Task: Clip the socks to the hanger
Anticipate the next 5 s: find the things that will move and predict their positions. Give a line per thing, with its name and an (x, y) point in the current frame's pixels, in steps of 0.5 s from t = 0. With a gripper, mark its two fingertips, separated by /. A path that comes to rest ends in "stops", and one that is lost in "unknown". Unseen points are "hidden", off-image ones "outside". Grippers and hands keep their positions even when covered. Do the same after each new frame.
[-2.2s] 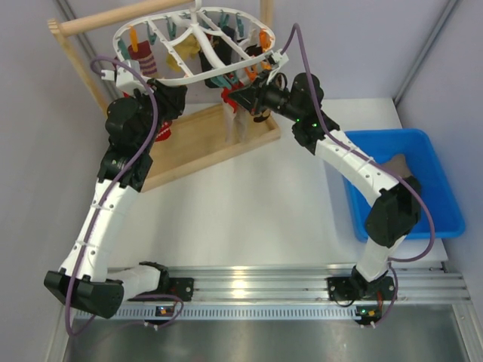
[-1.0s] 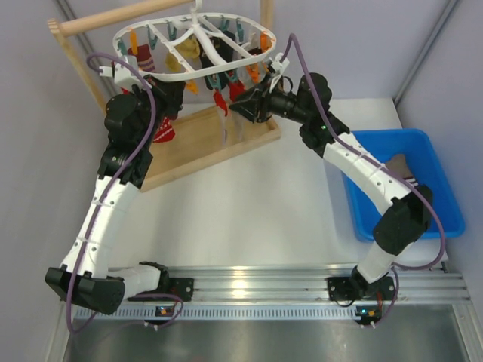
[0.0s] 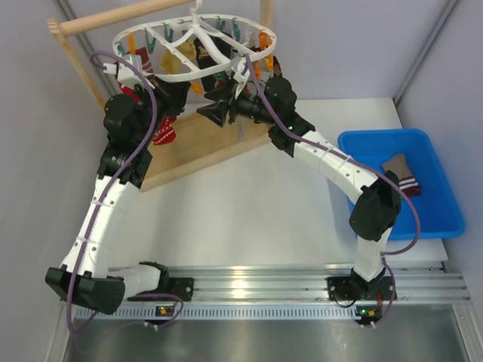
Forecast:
beige sock with red cuff: (235, 115) (231, 112) (230, 113) (228, 113) (225, 115) (224, 115) (220, 114) (215, 113) (214, 115) stops
robot's left gripper: (187, 83)/(188, 83) (189, 84)/(189, 84) (187, 85)/(191, 84) (184, 85)/(194, 83) (188, 86)/(197, 82) (182, 86)/(198, 79) (184, 82)/(187, 81) (180, 77)/(184, 75) (182, 75)/(187, 74) stops
robot's right gripper: (197, 109)/(203, 97) (194, 100)/(200, 87) (196, 92)/(197, 91) (193, 93)/(194, 92) (191, 94)/(192, 93) (191, 94)/(192, 93) (191, 94)/(191, 93) (196, 126)/(209, 102) (322, 121)/(344, 103) (406, 189)/(416, 181) (411, 194)/(414, 192)

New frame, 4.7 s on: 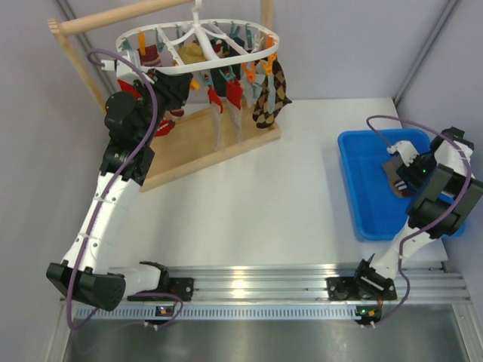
brown sock with striped cuff: (399, 176) (400, 178) (404, 174) (393, 180) (383, 185) (379, 180) (375, 176) (377, 167) (382, 151) (382, 165) (383, 189)
brown sock with striped cuff: (399, 177) (400, 178) (404, 175) (393, 181) (383, 186) (379, 181) (375, 177) (377, 167) (381, 150) (384, 167) (389, 193)
robot's right gripper: (410, 193)/(418, 184) (411, 188)/(411, 188) (426, 156)/(426, 156) (448, 162)/(449, 163) (392, 157)/(393, 158) (393, 136)/(404, 141) (371, 177)/(386, 184) (378, 183)/(378, 183) (401, 127)/(401, 127) (390, 189)/(390, 189) (389, 185)/(400, 177)

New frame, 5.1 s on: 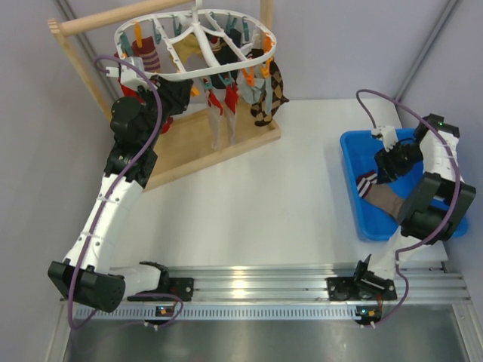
brown sock with striped cuff: (383, 196) (383, 198) (384, 197) (394, 174) (333, 158) (270, 143) (211, 129) (216, 131) (213, 131) (212, 128) (215, 125)
robot's left gripper: (186, 82)/(190, 80) (186, 82)/(190, 81) (186, 82)/(190, 81) (186, 82)/(191, 81) (188, 82)/(192, 81) (189, 82)/(193, 81) (189, 82)/(193, 81) (189, 82)/(193, 81) (189, 82)/(193, 81) (188, 83)/(194, 81) (173, 84)/(187, 80)
robot's right gripper: (378, 182)/(387, 175) (361, 197)/(366, 190) (366, 190)/(366, 190) (390, 148)/(390, 148) (290, 131)/(290, 131) (216, 125)/(216, 125) (210, 106)/(210, 106) (209, 104)/(209, 104) (207, 104)/(207, 104) (205, 95)/(205, 94) (209, 91)/(209, 91)

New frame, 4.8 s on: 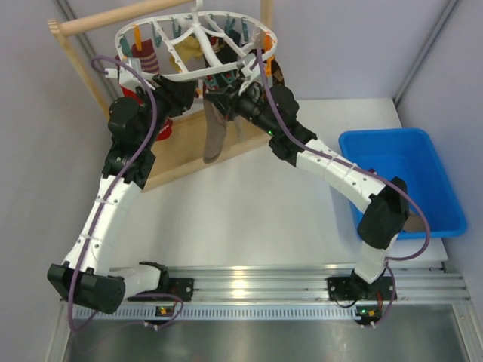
beige sock with red cuff: (219, 116) (222, 116) (226, 116) (236, 113) (245, 112) (245, 112) (244, 112) (242, 113) stops
brown sock with striped cuff: (214, 126) (217, 124) (220, 123) (228, 122) (236, 121) (233, 123) (230, 125) (222, 122) (216, 120) (218, 122) (223, 126)
robot's left gripper: (184, 85)/(195, 81) (159, 86)/(174, 82) (150, 91)/(164, 87) (164, 85)/(167, 84) (183, 87)/(184, 87) (193, 94)/(194, 94) (192, 96)/(193, 96) (189, 98)/(190, 98) (189, 98)/(190, 98) (192, 100)/(192, 100) (185, 108)/(196, 111)
robot's right gripper: (206, 93)/(206, 93) (211, 90)/(211, 90) (216, 88)/(217, 88) (223, 88)/(223, 88) (233, 84)/(233, 84) (236, 104)/(244, 94) (193, 104)/(196, 93) (194, 109)/(195, 105) (194, 105)/(198, 93) (194, 101)/(196, 95) (195, 97)/(195, 95)

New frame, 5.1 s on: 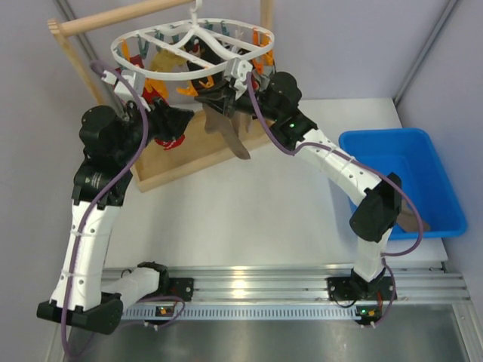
beige sock with red cuff: (237, 112) (229, 115) (224, 117) (224, 117) (225, 117) (225, 116) (226, 116) (228, 116) (228, 116) (226, 116) (223, 116)
brown sock with striped cuff: (225, 127) (212, 127) (204, 127) (204, 128) (206, 128) (202, 127) (207, 127) (206, 125) (206, 124) (210, 129) (208, 130)
robot's left gripper: (181, 110)/(192, 111) (164, 97)/(173, 95) (157, 97)/(174, 91) (161, 95)/(178, 88) (166, 91)/(175, 86) (172, 90)/(176, 89) (176, 95)/(180, 94) (176, 98)/(181, 98) (178, 100)/(182, 100) (180, 99)/(184, 99) (169, 97)/(181, 94)
robot's right gripper: (194, 97)/(195, 95) (190, 107)/(190, 106) (190, 107)/(192, 100) (190, 106)/(192, 99) (190, 105)/(192, 99) (190, 105)/(193, 98) (179, 110)/(181, 101) (178, 104)/(184, 87) (184, 119)/(187, 100) (182, 105)/(184, 99) (182, 95)/(182, 94)

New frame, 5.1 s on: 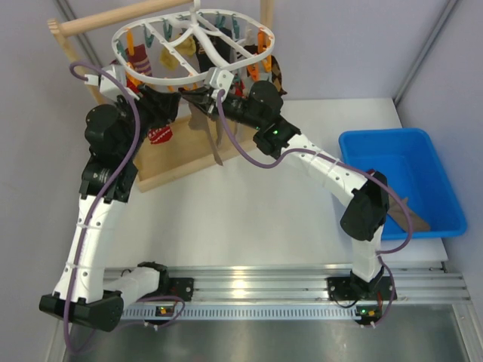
brown sock with striped cuff: (204, 125) (206, 129) (199, 121) (202, 121) (198, 122) (200, 122) (200, 121) (203, 122) (203, 122) (197, 119) (191, 113)
robot's left gripper: (166, 97)/(178, 93) (153, 91)/(164, 87) (161, 90)/(163, 89) (165, 88)/(165, 88) (161, 91)/(174, 88) (166, 91)/(178, 88) (166, 90)/(176, 86) (171, 88)/(179, 85) (170, 87)/(179, 82) (173, 81)/(173, 81) (166, 73)/(168, 72)
robot's right gripper: (181, 95)/(182, 94) (181, 97)/(183, 92) (175, 105)/(180, 91) (172, 103)/(176, 93) (174, 93)/(174, 91) (173, 94)/(174, 92) (174, 94)/(175, 92) (176, 94)/(176, 93) (176, 93)/(177, 91) (176, 100)/(181, 89) (225, 123)/(238, 95)

